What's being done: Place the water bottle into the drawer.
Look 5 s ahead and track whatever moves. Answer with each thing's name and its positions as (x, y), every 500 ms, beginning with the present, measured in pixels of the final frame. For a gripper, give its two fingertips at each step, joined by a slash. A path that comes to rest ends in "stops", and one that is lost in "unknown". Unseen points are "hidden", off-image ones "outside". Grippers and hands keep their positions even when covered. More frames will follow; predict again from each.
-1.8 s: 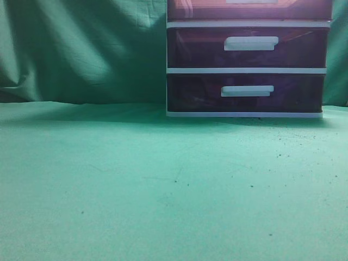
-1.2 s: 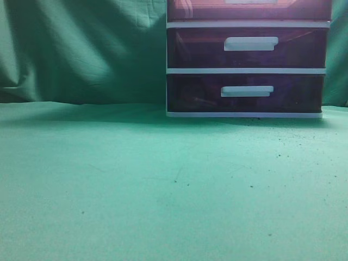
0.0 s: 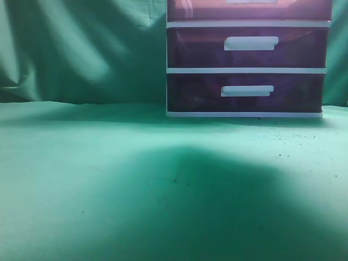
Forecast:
translucent purple drawer: (249, 10) (249, 10) (249, 10) (253, 9) (256, 8) stops
clear water bottle: hidden hidden hidden hidden hidden hidden hidden hidden hidden (197, 5) (228, 6)
black gripper: outside (246, 2)/(282, 14) (243, 8)/(277, 23) (260, 0)/(285, 14) (291, 0)/(309, 10) (298, 0)/(315, 10) (304, 0)/(321, 10) stops

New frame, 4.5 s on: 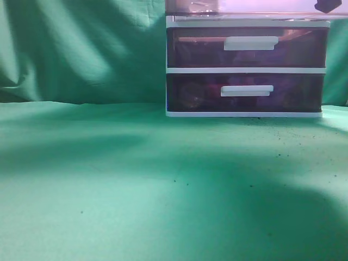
translucent purple drawer: (256, 8) (256, 8) (257, 8) (257, 8) (256, 9) (253, 9) (252, 9) stops
clear water bottle: (196, 5) (227, 6) (258, 6) (263, 6) (257, 8) (245, 9) (241, 10) (240, 11) stops
black gripper: (307, 0)/(322, 11) (306, 0)/(321, 10) (306, 0)/(321, 10) (309, 0)/(324, 11) outside (260, 0)/(279, 15) (249, 7)/(270, 16) (236, 15)/(258, 18) (223, 23)/(246, 20) outside outside

